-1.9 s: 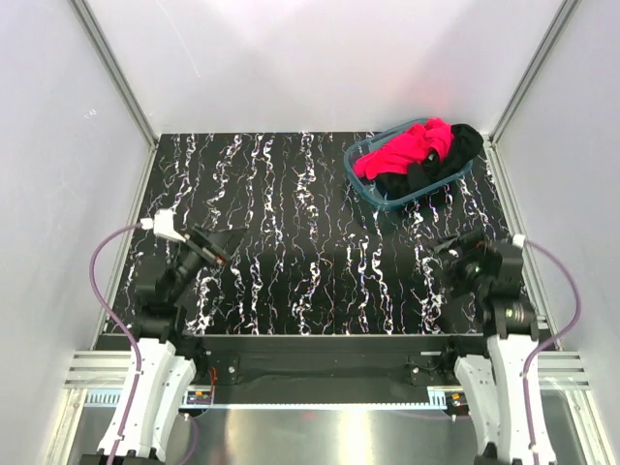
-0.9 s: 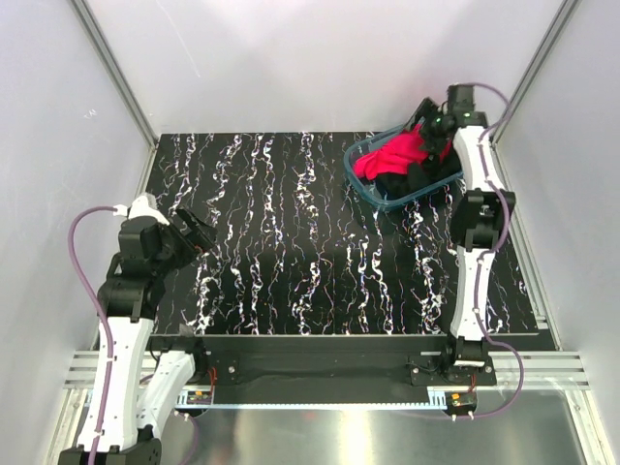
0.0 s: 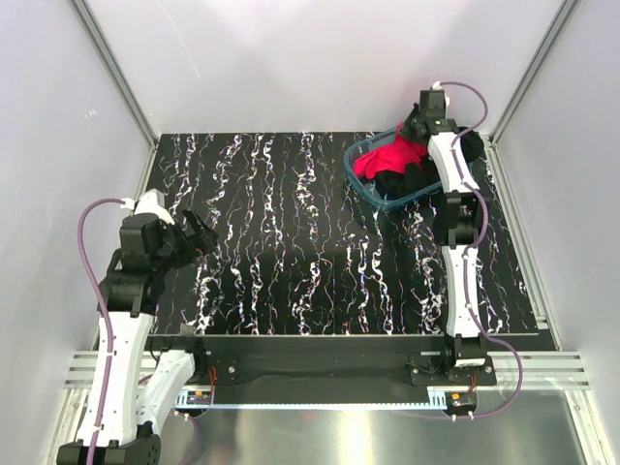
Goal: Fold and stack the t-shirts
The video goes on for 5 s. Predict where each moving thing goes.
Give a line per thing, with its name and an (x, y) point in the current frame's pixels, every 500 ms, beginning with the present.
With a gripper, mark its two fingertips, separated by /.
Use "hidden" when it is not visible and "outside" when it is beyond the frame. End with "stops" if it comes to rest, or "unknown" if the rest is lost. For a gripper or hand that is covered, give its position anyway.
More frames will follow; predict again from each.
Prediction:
red t-shirt: (400, 151) (414, 105) (387, 173) (339, 293) (338, 295) (328, 290) (302, 270) (232, 235) (255, 233) (285, 241) (215, 208)
robot's left gripper: (185, 248)/(216, 234) (194, 248)/(222, 234) (206, 253)/(231, 241) (230, 265)/(252, 254) (272, 289)/(298, 280) (287, 291)/(300, 285) (256, 249)/(256, 249) (131, 143)/(131, 143) (215, 76)/(215, 76) (293, 124)/(293, 124) (184, 74)/(184, 74)
robot's right gripper: (399, 133)/(399, 133) (436, 15)/(436, 15) (369, 86)/(369, 86) (346, 269)/(374, 276) (356, 306)/(381, 311) (357, 309)/(366, 311) (351, 293)/(351, 293) (271, 281)/(271, 281) (315, 253)/(315, 253) (341, 265)/(341, 265) (266, 276)/(266, 276)

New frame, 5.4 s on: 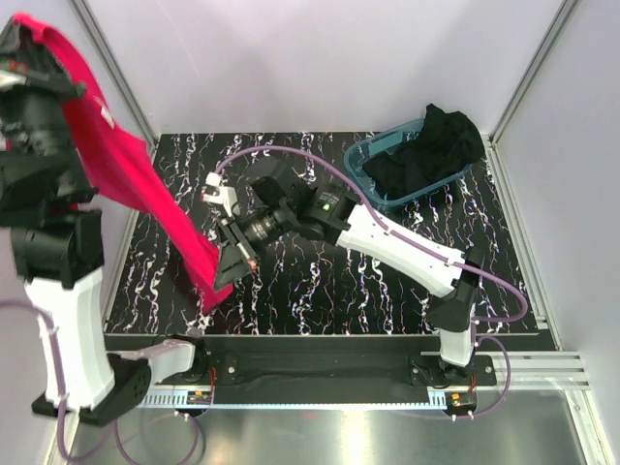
red t-shirt: (124, 165) (212, 216) (250, 232) (252, 232) (250, 232) (270, 229) (280, 227) (281, 227) (282, 227) (288, 225) (295, 224)
robot's left gripper: (29, 12)/(29, 12) (244, 108)/(252, 107) (201, 144)/(229, 135) (216, 254)/(234, 245) (216, 273)/(232, 262) (212, 247)/(229, 237) (195, 255)/(218, 243) (208, 310)/(228, 297) (217, 315)/(227, 306) (220, 302)/(220, 302) (212, 260)/(212, 260)
robot's right gripper: (215, 286)/(215, 286) (270, 250)/(284, 251) (332, 218)/(346, 220) (331, 226)/(342, 228) (326, 230)/(326, 230) (364, 234)/(364, 234) (360, 247)/(371, 242) (361, 271)/(373, 268) (367, 274)/(384, 271) (352, 270)/(368, 269) (376, 247)/(376, 247)

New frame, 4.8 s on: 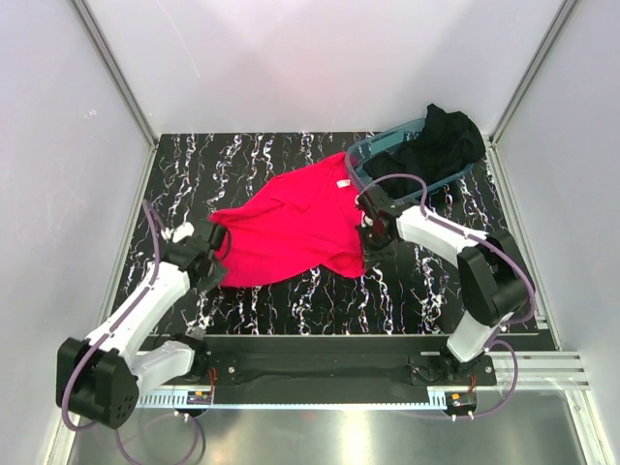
red t-shirt: (294, 223) (295, 226) (306, 229) (310, 231) (310, 231) (303, 226) (263, 200) (248, 176) (270, 192) (316, 220) (269, 203)
robot's left gripper: (216, 281)/(216, 281) (198, 256)/(198, 256) (191, 260)/(191, 260) (192, 262)/(192, 262) (192, 263)/(192, 263) (190, 262)/(190, 262) (146, 187)/(146, 187) (99, 138)/(99, 138) (59, 188)/(59, 188) (119, 218)/(119, 218) (109, 165)/(109, 165)
robot's right gripper: (366, 267)/(366, 267) (326, 253)/(333, 250) (360, 267)/(371, 267) (392, 282)/(409, 287) (390, 284)/(399, 287) (387, 277)/(387, 277) (359, 122)/(359, 122) (362, 46)/(362, 46) (432, 45)/(432, 45) (422, 59)/(422, 59) (361, 32)/(361, 32)

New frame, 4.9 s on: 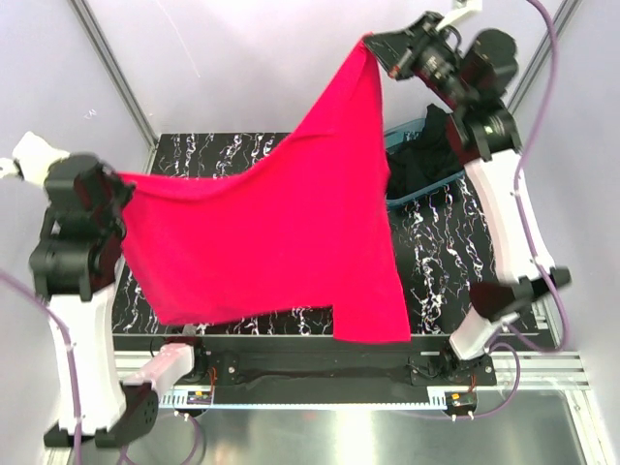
red t-shirt: (279, 224) (241, 146) (246, 192) (270, 249) (262, 244) (263, 240) (259, 243) (258, 247) stops
robot's left gripper: (112, 177)/(112, 177) (65, 176)/(65, 176) outside (122, 221)/(122, 221) (141, 208)/(141, 208) (146, 192)/(146, 192) (138, 198)/(138, 198) (144, 212)/(144, 212) (138, 222)/(138, 222) (138, 226)/(138, 226) (141, 232)/(141, 232)
robot's right gripper: (367, 37)/(367, 37) (386, 20)/(386, 20) (499, 61)/(499, 61) (343, 66)/(343, 66) (304, 125)/(304, 125) (308, 108)/(308, 108) (315, 131)/(315, 131) (323, 138)/(323, 138) (333, 175)/(333, 175) (340, 180)/(340, 180) (346, 203)/(346, 203)

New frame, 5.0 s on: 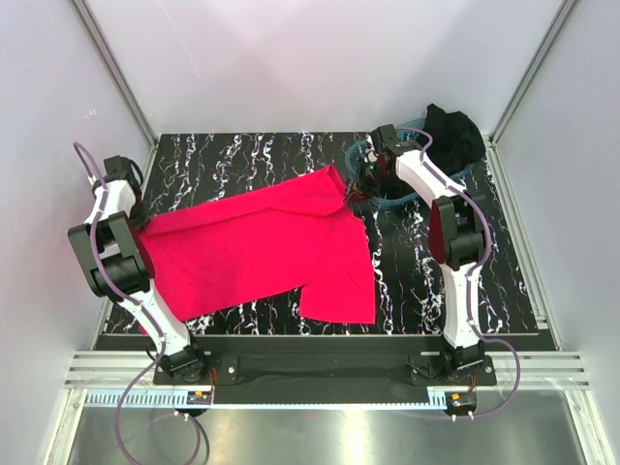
robot's left gripper: (140, 232)/(140, 232) (140, 233)/(140, 233) (140, 232)/(140, 232) (141, 236)/(141, 236) (139, 235)/(139, 235) (134, 220)/(134, 220) (140, 227)/(140, 227) (126, 244)/(148, 230) (165, 248)/(187, 231) (162, 251)/(181, 236) (156, 240)/(168, 230)
robot's right gripper: (346, 202)/(346, 202) (341, 191)/(341, 191) (343, 209)/(343, 209) (345, 213)/(345, 213) (346, 216)/(346, 216) (348, 219)/(348, 219) (351, 225)/(351, 225) (351, 227)/(360, 229) (313, 240)/(325, 238) (335, 258)/(353, 255) (345, 250)/(363, 247)

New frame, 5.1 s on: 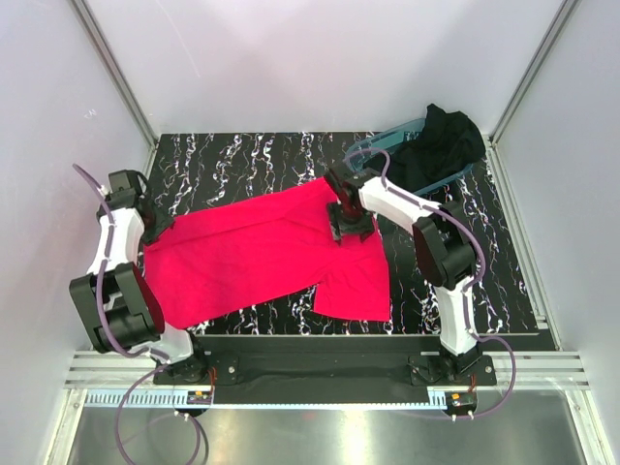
robot's left gripper: (159, 238)/(171, 228) (168, 247)/(177, 238) (141, 257)/(150, 247) (161, 247)/(176, 233) (174, 252)/(190, 238) (173, 251)/(189, 237) (175, 260)/(191, 247) (178, 258)/(195, 245) stops
robot's right gripper: (341, 244)/(361, 240) (319, 184)/(337, 182) (314, 196)/(330, 194) (296, 227)/(304, 224) (303, 227)/(307, 225) (296, 204)/(298, 203) (312, 185)/(321, 183) (293, 194)/(308, 192) (288, 210)/(302, 211) (287, 210)/(294, 210) (288, 212)/(288, 212)

